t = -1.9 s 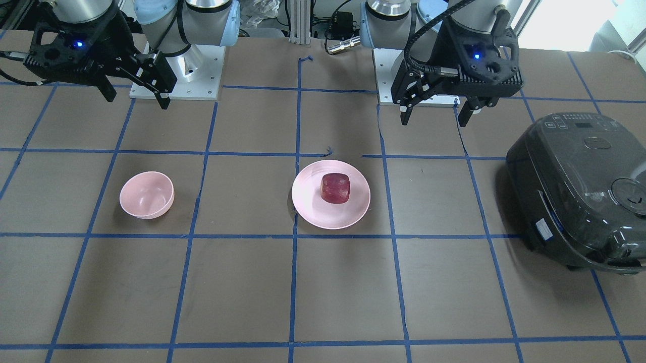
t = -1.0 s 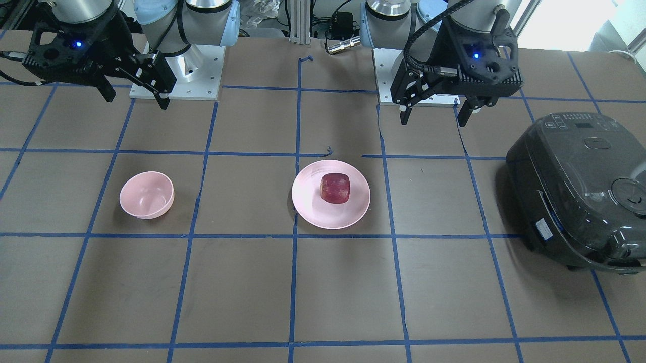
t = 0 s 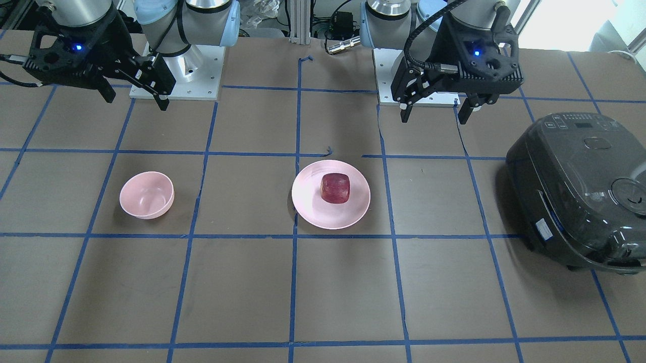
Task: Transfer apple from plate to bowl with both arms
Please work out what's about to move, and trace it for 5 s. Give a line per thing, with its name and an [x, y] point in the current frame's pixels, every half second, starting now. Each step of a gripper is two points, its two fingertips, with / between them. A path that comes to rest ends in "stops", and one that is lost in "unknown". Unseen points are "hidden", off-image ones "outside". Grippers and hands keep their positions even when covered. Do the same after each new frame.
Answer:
robot's left gripper: [458, 121]/[406, 120] [458, 120]/[406, 119] [458, 120]/[406, 119] [458, 120]/[406, 119] [458, 120]/[406, 119] [441, 129]/[392, 129] [379, 161]/[339, 165] [359, 179]/[323, 182] [351, 188]/[318, 190] [346, 191]/[321, 192] [352, 190]/[323, 191]
robot's right gripper: [165, 107]/[116, 99] [166, 106]/[117, 99] [166, 106]/[117, 99] [167, 107]/[117, 99] [167, 107]/[118, 100] [162, 117]/[113, 111] [120, 131]/[72, 133] [111, 172]/[72, 178] [132, 196]/[98, 200] [135, 201]/[114, 204] [124, 202]/[123, 203]

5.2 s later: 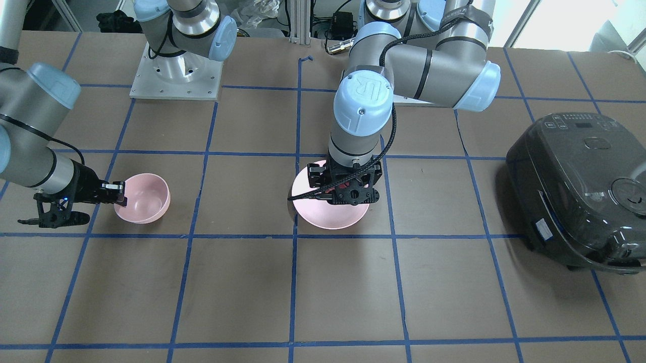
dark red apple: hidden hidden hidden hidden [289, 188] [256, 188] [239, 190] [238, 196] stops
small pink bowl: [142, 198] [176, 196] [210, 195] [240, 194] stops
robot's left gripper: [356, 188]/[327, 189] [358, 186]/[328, 188] [357, 186]/[327, 188] [345, 186]/[316, 190] [307, 182]/[279, 190] [263, 179]/[236, 187] [256, 185]/[230, 193] [259, 185]/[226, 194] [272, 185]/[233, 191] [317, 149]/[274, 149] [389, 110]/[342, 106]
robot's right gripper: [128, 201]/[127, 201] [185, 204]/[184, 204] [217, 201]/[216, 202] [222, 198]/[215, 199] [199, 204]/[161, 207] [135, 193]/[91, 193] [122, 184]/[76, 182] [119, 184]/[73, 181] [106, 178]/[56, 175] [124, 141]/[71, 137] [162, 131]/[109, 127]

